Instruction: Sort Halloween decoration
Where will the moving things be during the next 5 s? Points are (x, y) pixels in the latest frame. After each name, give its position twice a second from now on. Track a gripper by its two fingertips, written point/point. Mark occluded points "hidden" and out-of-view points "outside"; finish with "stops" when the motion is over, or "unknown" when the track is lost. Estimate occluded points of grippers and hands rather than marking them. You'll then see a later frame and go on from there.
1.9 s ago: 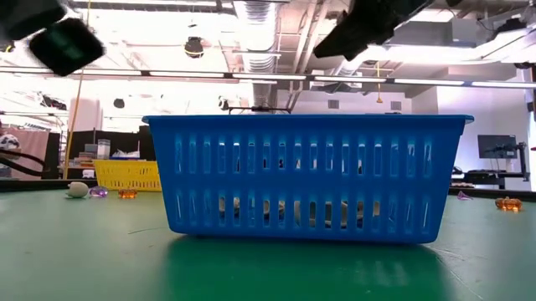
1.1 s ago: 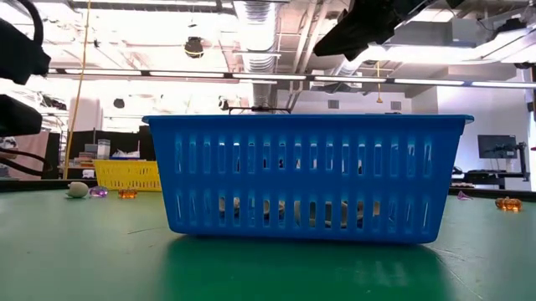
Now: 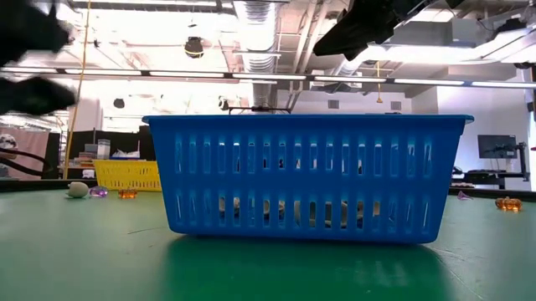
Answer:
robot's left gripper: outside (172, 107)/(172, 107) (141, 160)/(141, 160) (133, 161)/(138, 161) (140, 130)/(138, 124) (136, 174)/(125, 176) (132, 199)/(120, 203) (126, 197)/(121, 198) (280, 52)/(277, 44) outside outside
robot's right gripper: (317, 47)/(315, 50) (316, 47)/(314, 50) (322, 66)/(319, 68) (318, 82)/(316, 84) (311, 91)/(310, 93) (305, 83)/(304, 85) (307, 86)/(306, 88) (311, 89)/(309, 90) (351, 82)/(350, 85) (390, 63)/(389, 65) (433, 76)/(433, 78)

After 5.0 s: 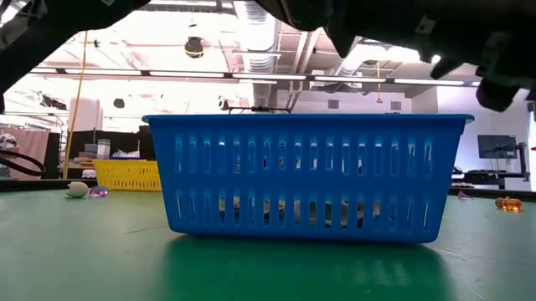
robot's left gripper: outside (406, 6)/outside (238, 13)/(234, 7) (197, 21)/(194, 16) (186, 33)/(183, 29) stops
robot's right gripper: (433, 76)/(433, 78) (470, 107)/(469, 108) (435, 141)/(436, 140) (418, 177)/(423, 176) (414, 201)/(419, 198) (419, 191)/(424, 188) (426, 192)/(433, 190) (444, 205)/(451, 202) (438, 197)/(441, 196) (459, 149)/(460, 151) (440, 149)/(442, 150)

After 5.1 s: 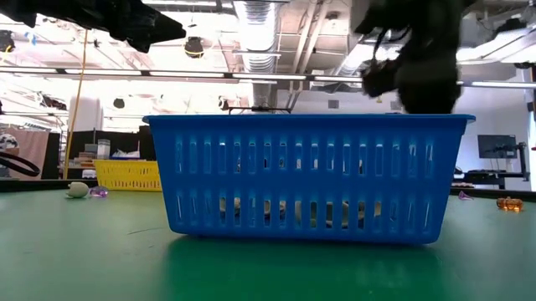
orange translucent pumpkin: hidden hidden hidden (448, 200) (448, 200) (448, 200) (448, 200) (447, 200) (449, 197) (452, 186) hidden
robot's right gripper: (423, 160)/(425, 160) (416, 195)/(417, 190) (420, 207)/(420, 202) (440, 163)/(440, 164) (450, 163)/(450, 163) (446, 183)/(445, 180) (451, 204)/(449, 200) (445, 204)/(443, 200) (445, 203)/(444, 201) (454, 174)/(452, 176) outside

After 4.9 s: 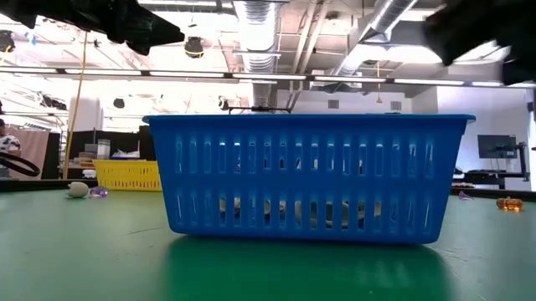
small white skull: (77, 190) (77, 190) (77, 190) (77, 190) (79, 189) (81, 189) (86, 184) (147, 114) (224, 23) hidden hidden
robot's left gripper: (184, 36)/(181, 31) (184, 35)/(181, 31) (180, 46)/(176, 42) (111, 145)/(106, 139) (88, 174)/(73, 171) (84, 196)/(64, 199) (75, 198)/(64, 199) (141, 134)/(136, 130) (270, 80)/(262, 70) (287, 89)/(269, 77) (186, 118)/(174, 118)
robot's right gripper: outside outside (532, 93)/(514, 107) (392, 84)/(382, 92) (358, 82)/(350, 87) (357, 82)/(348, 88) (357, 82)/(348, 88) (356, 81)/(348, 87) (353, 76)/(345, 84) (353, 76)/(346, 84) (354, 84)/(346, 90)

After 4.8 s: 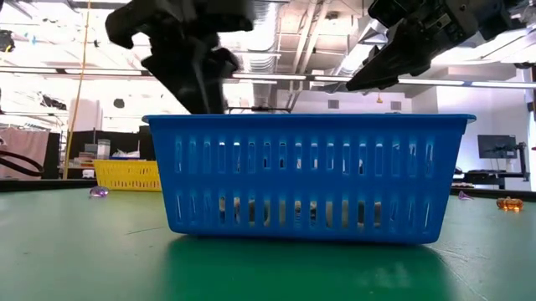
purple translucent ornament: (99, 192) (99, 192) (99, 192) (104, 188) (129, 166) (151, 145) hidden hidden hidden hidden hidden
robot's left gripper: (225, 124)/(210, 122) (108, 169)/(107, 168) (104, 188)/(107, 189) (104, 195)/(104, 195) (148, 155)/(148, 155) (151, 148)/(152, 148) (154, 132)/(158, 126) (66, 76)/(42, 53) outside outside outside
robot's right gripper: (355, 79)/(347, 86) (352, 109)/(344, 113) (343, 113)/(338, 117) (343, 113)/(338, 117) (343, 112)/(337, 116) (339, 108)/(334, 112) (340, 108)/(334, 112) (339, 107)/(333, 111) (334, 100)/(329, 105) stops

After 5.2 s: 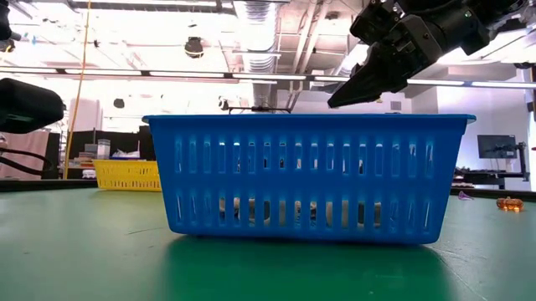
robot's left gripper: outside outside (214, 59)/(198, 56) outside outside (432, 94)/(433, 105) (227, 81)/(223, 83) (207, 71)/(209, 66) (176, 87)/(180, 87) stops
robot's right gripper: (333, 98)/(328, 103) (333, 99)/(329, 104) (366, 59)/(360, 70) (399, 43)/(391, 55) (412, 82)/(409, 87) (412, 100)/(415, 103) (401, 149)/(412, 150) (375, 178)/(386, 180) (376, 199)/(388, 199) (375, 192)/(379, 192) (351, 161)/(353, 161)

